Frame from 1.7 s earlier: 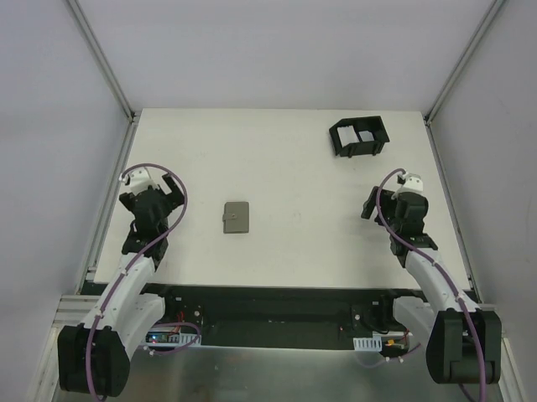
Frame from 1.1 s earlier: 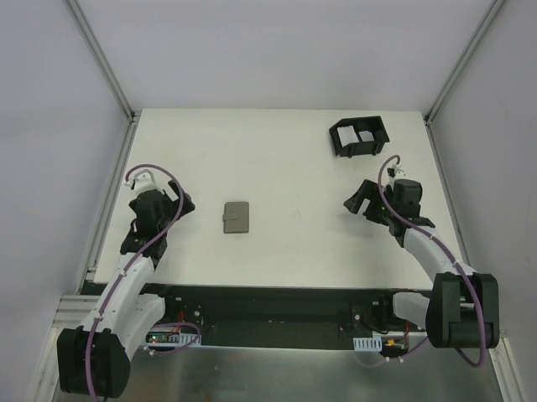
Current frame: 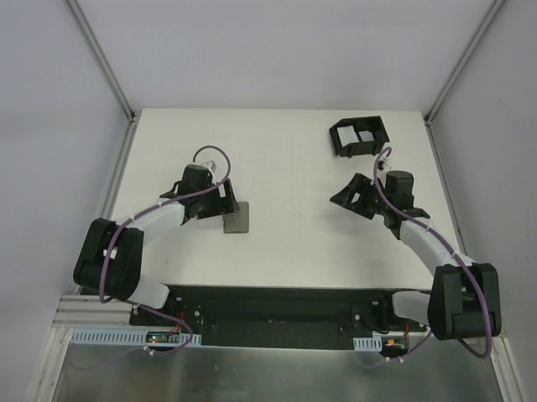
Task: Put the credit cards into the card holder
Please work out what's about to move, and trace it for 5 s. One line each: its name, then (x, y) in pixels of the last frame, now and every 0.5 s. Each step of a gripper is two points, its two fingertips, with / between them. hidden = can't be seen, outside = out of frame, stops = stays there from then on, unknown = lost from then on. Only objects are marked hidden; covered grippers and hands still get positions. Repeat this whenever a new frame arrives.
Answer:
black tray with cards: (359, 137) (359, 137) (359, 137) (359, 137) (359, 137) (359, 137) (354, 142) (329, 160) (309, 172) (305, 175) (305, 175)
robot's left gripper: (217, 212)/(238, 208) (214, 205)/(237, 202) (210, 196)/(235, 195) (209, 196)/(234, 195) (205, 196)/(230, 195) (205, 196)/(230, 195) (205, 197)/(230, 196) (205, 202)/(230, 201) (209, 211)/(233, 209) (211, 221)/(233, 218) (215, 219)/(238, 218)
robot's right gripper: (332, 198)/(347, 205) (361, 163)/(381, 178) (371, 137)/(389, 153) (373, 130)/(389, 147) (369, 137)/(384, 151) (365, 138)/(380, 151) (356, 148)/(370, 161) (329, 166)/(344, 179) (307, 181)/(322, 194) (304, 172)/(321, 187) (273, 198)/(292, 203)

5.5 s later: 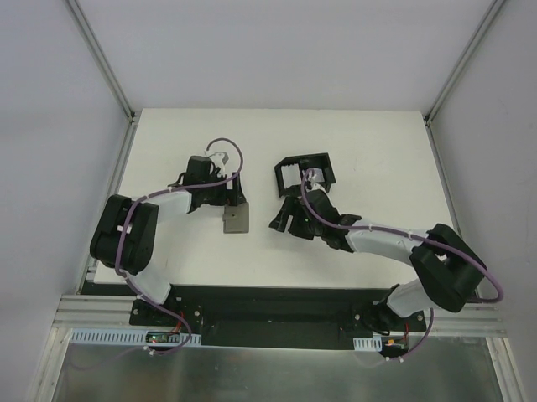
grey card holder with blue sleeves: (237, 217) (243, 230) (250, 235) (255, 240) (254, 240) (252, 238) (251, 241) (251, 244) stops
robot's left gripper: (224, 198)/(246, 199) (230, 217)/(245, 217) (237, 243)/(250, 243) (226, 232)/(249, 235) (226, 219)/(248, 221) (242, 221)/(257, 224) (246, 228)/(256, 231) (247, 234)/(255, 236) (248, 238)/(250, 238) stops
robot's right gripper: (271, 225)/(289, 230) (250, 241)/(262, 246) (262, 237)/(273, 242) (281, 243)/(293, 245) (278, 246)/(284, 246) (263, 247)/(268, 246) (263, 245)/(268, 245) (264, 243)/(269, 244) (264, 243)/(269, 243) (260, 250)/(266, 250) (256, 257)/(262, 256)

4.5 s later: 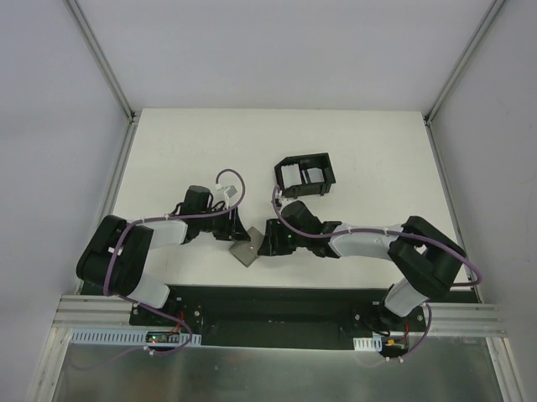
robot's right gripper: (258, 253)/(265, 252) (256, 256)/(262, 256) (256, 255)/(262, 255) (273, 222)/(298, 218) (287, 227)/(312, 226) (285, 234)/(306, 232) (278, 236)/(296, 233) (265, 238)/(279, 232) (258, 245)/(269, 238) (252, 248)/(262, 241) (247, 243)/(257, 235)

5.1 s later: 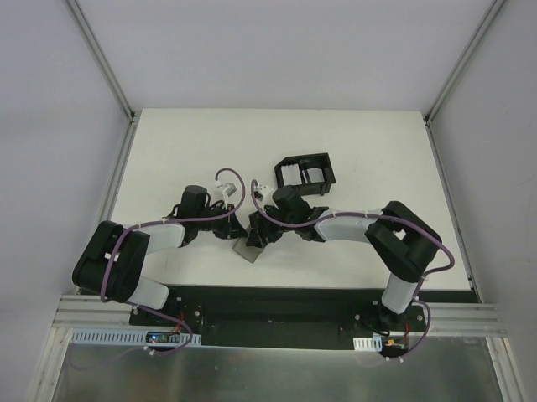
grey card holder with blue sleeves: (252, 242) (252, 242) (252, 243) (251, 246) (251, 250) (252, 253) (251, 254) (249, 246) (248, 242) stops
robot's right gripper: (247, 244)/(256, 236) (248, 244)/(256, 236) (253, 249)/(260, 243) (253, 248)/(254, 248) (253, 253)/(253, 253) (254, 256)/(254, 256) (253, 265)/(253, 265) (264, 275)/(267, 271) (263, 256)/(272, 254) (255, 245)/(268, 246) (262, 251)/(262, 251)

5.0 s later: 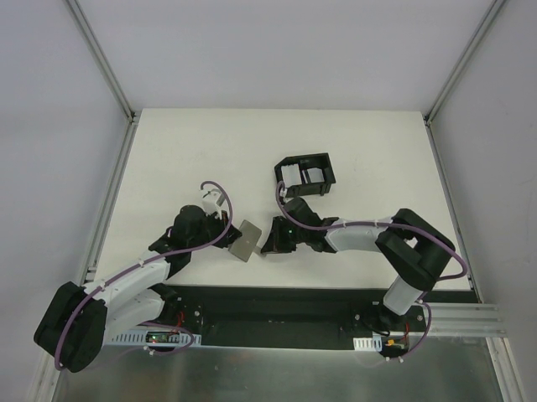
grey card holder with blue sleeves: (245, 240) (242, 241) (243, 240) (244, 240) (244, 239) (243, 238) (243, 236) (245, 233) (246, 230) stops
robot's left gripper: (240, 231)/(241, 231) (231, 230)/(245, 234) (230, 229)/(248, 236) (234, 232)/(251, 240) (230, 232)/(248, 240) (235, 231)/(251, 240) (236, 234)/(250, 241) (236, 233)/(246, 238) (239, 226)/(247, 230) (244, 226)/(254, 231) (247, 228)/(252, 231)
robot's right gripper: (262, 251)/(262, 251) (263, 251)/(263, 251) (264, 246)/(264, 246) (262, 244)/(262, 244) (260, 243)/(260, 243) (259, 243)/(259, 243) stops

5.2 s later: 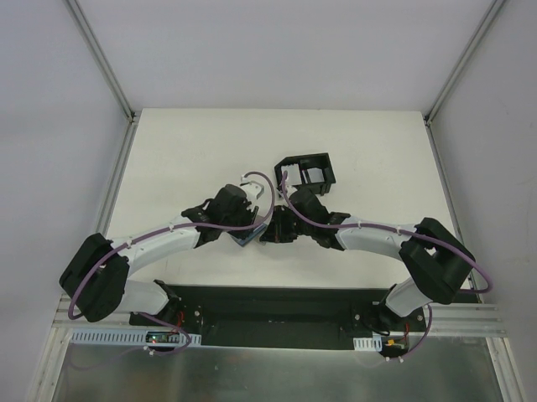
grey card holder with blue sleeves: (247, 228) (247, 227) (248, 225) (247, 224) (251, 227) (265, 238) (269, 240) (272, 243) (274, 246) stops
robot's left gripper: (248, 226)/(252, 229) (249, 222)/(252, 224) (249, 221)/(250, 222) (247, 220)/(248, 220) (245, 221)/(245, 221) (243, 235)/(243, 235) (247, 240)/(248, 240) (248, 237)/(249, 237) (250, 243)/(251, 243) stops
robot's right gripper: (261, 239)/(261, 239) (261, 239)/(261, 239) (262, 236)/(262, 236) (271, 227)/(271, 227) (267, 223)/(267, 223) (303, 241)/(303, 241) (304, 236)/(309, 236) (287, 219)/(291, 219) (274, 238)/(278, 238) stops

